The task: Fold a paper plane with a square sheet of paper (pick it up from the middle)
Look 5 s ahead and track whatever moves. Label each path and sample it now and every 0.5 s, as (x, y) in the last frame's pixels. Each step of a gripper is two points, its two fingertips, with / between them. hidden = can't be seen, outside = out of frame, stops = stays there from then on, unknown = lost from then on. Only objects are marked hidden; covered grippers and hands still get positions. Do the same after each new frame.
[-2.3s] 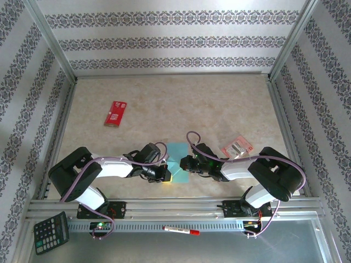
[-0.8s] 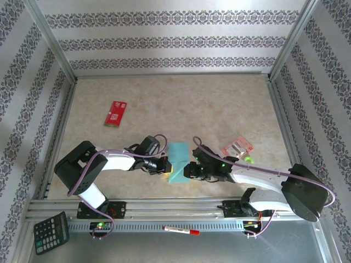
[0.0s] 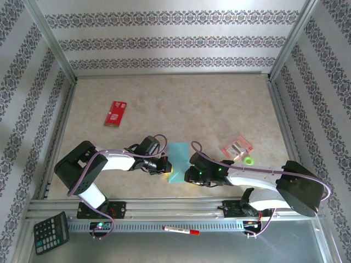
robot's left gripper: (172, 171)/(172, 171) (172, 172)/(172, 172) (172, 172)/(172, 172) (172, 172)/(172, 172) (172, 172)/(172, 172) (172, 172)/(172, 172) (172, 172)/(172, 172) (172, 172)/(172, 172) (172, 172)/(172, 172) (172, 172)/(172, 172) (171, 167)/(176, 166)
robot's right gripper: (186, 179)/(191, 180) (187, 179)/(190, 180) (187, 178)/(190, 179) (181, 172)/(185, 174) (186, 178)/(190, 179) (181, 174)/(186, 176) (180, 167)/(186, 169) (184, 170)/(190, 172) (183, 175)/(187, 176) (185, 175)/(186, 176) (191, 171)/(191, 171)

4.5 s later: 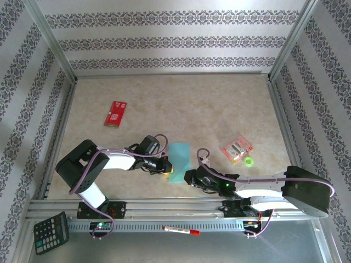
robot's left gripper: (172, 172)/(172, 172) (170, 166)/(176, 165) (146, 141)/(153, 137) (144, 147)/(149, 143) (165, 148)/(166, 147) (170, 154)/(172, 153) stops
robot's right gripper: (185, 175)/(186, 176) (192, 171)/(192, 171) (195, 153)/(195, 153) (172, 177)/(172, 177) (170, 177)/(170, 177) (169, 176)/(170, 175) (171, 176)/(174, 175) (171, 172)/(173, 171) (171, 170)/(174, 170) (174, 168)/(175, 167) (177, 166)/(177, 166)

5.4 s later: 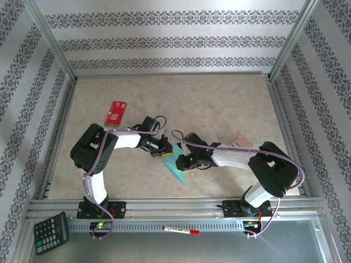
robot's left gripper: (172, 154)/(173, 153) (172, 154)/(173, 153) (172, 154)/(173, 153) (172, 154)/(173, 153) (172, 154)/(173, 153) (172, 154)/(173, 153) (172, 154)/(173, 153) (172, 154)/(173, 153) (172, 154)/(173, 153) (173, 148)/(177, 147) (158, 144)/(160, 143)

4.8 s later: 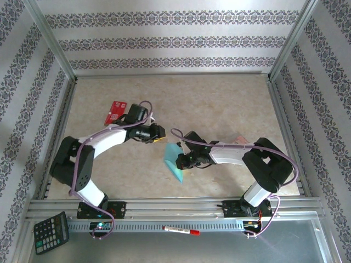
light blue paper sheet: (174, 161) (173, 156) (172, 154) stops
robot's left gripper: (163, 138)/(166, 137) (163, 159)/(163, 159) (176, 169)/(176, 169) (177, 170)/(177, 170) (178, 171)/(178, 171) (179, 171)/(179, 171) (179, 173)/(179, 173) (181, 173)/(181, 173) (174, 162)/(174, 162) (171, 164)/(171, 164) (170, 159)/(170, 159)
robot's right gripper: (178, 166)/(178, 166) (176, 159)/(176, 159) stops

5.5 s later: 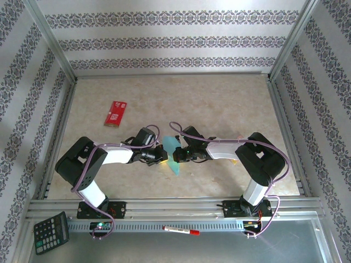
robot's right gripper: (175, 159)/(175, 159) (175, 159)/(175, 159) (175, 159)/(175, 159) (180, 159)/(183, 159) (171, 169)/(172, 168) (172, 171)/(172, 171) (172, 172)/(172, 172) (176, 176)/(176, 176) (173, 169)/(173, 169) (174, 171)/(174, 171) (175, 172)/(175, 172)

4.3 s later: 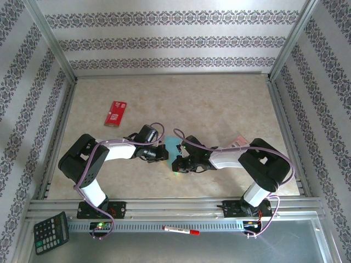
robot's left gripper: (168, 159)/(168, 159) (168, 159)/(168, 159) (167, 159)/(168, 159) (166, 159)/(167, 159) (168, 163)/(168, 163) (170, 165)/(171, 165) (169, 160)/(169, 160) (164, 152)/(164, 152) (154, 143)/(158, 141) (158, 159)/(164, 155) (164, 158)/(170, 155)
robot's right gripper: (173, 170)/(173, 170) (178, 175)/(178, 175) (170, 169)/(170, 169) (173, 172)/(173, 172) (173, 172)/(173, 172) (173, 173)/(173, 173) (174, 173)/(174, 173) (174, 173)/(174, 173) (179, 177)/(179, 177) (182, 160)/(183, 160) (185, 163)/(185, 163)

